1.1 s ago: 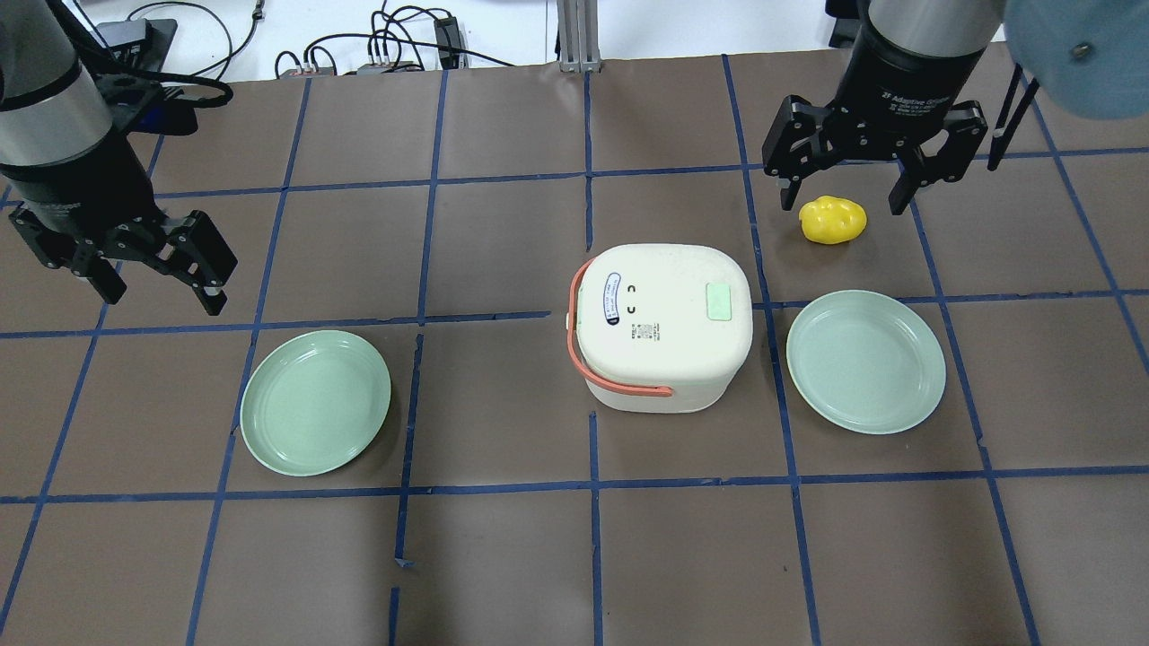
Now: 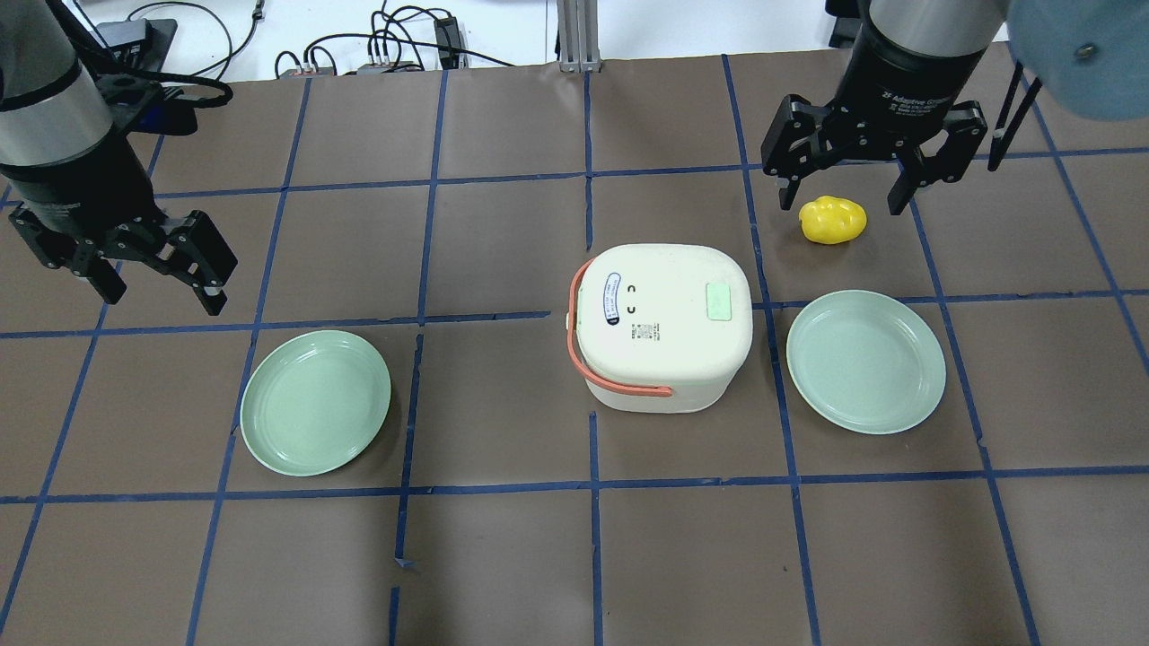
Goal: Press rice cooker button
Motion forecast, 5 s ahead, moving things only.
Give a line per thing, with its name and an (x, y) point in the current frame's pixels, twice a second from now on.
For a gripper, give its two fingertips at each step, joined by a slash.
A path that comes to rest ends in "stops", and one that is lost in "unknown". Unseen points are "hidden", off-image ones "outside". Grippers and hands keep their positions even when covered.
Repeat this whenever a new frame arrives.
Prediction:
robot's right gripper: (787, 203)/(887, 209) (787, 203)/(888, 210) (778, 204)/(872, 209) (737, 244)/(781, 247) (740, 258)/(740, 258) (732, 276)/(732, 276) (730, 285)/(730, 285) (724, 291)/(724, 291) (719, 297)/(719, 297) stops

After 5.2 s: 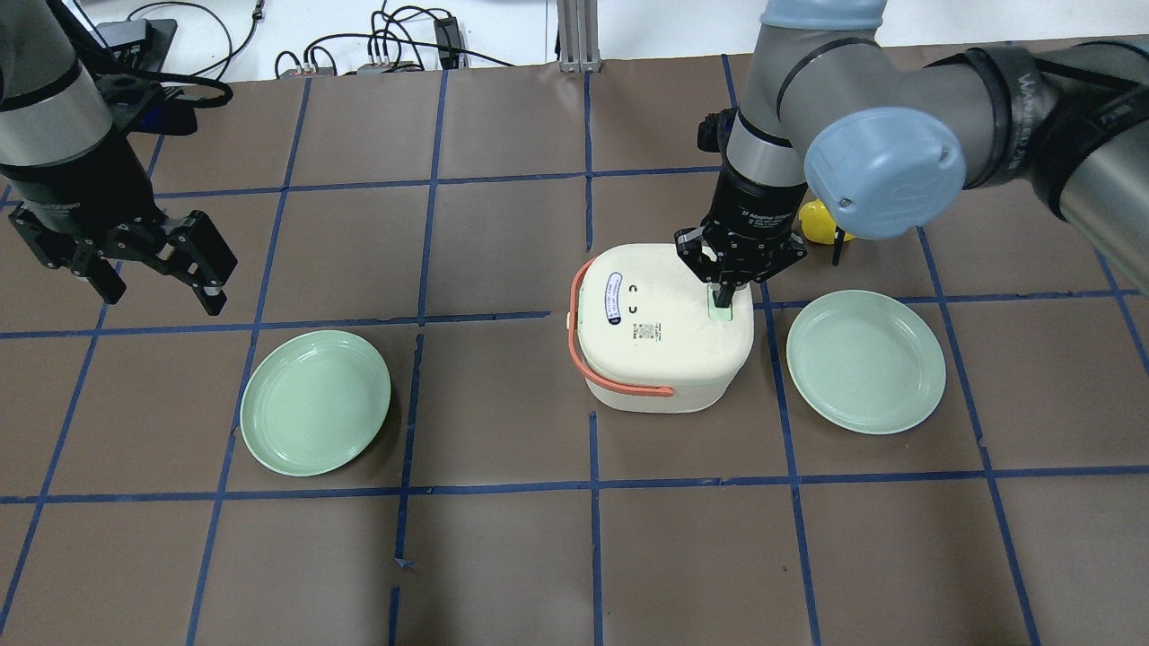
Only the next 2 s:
white rice cooker lid: (664, 312) (665, 309) (666, 305) (616, 274) (589, 264)
robot's right gripper: (719, 300)/(719, 300) (719, 301)/(719, 301) (720, 283)/(731, 284) (733, 195)/(817, 198) (767, 160)/(865, 163)

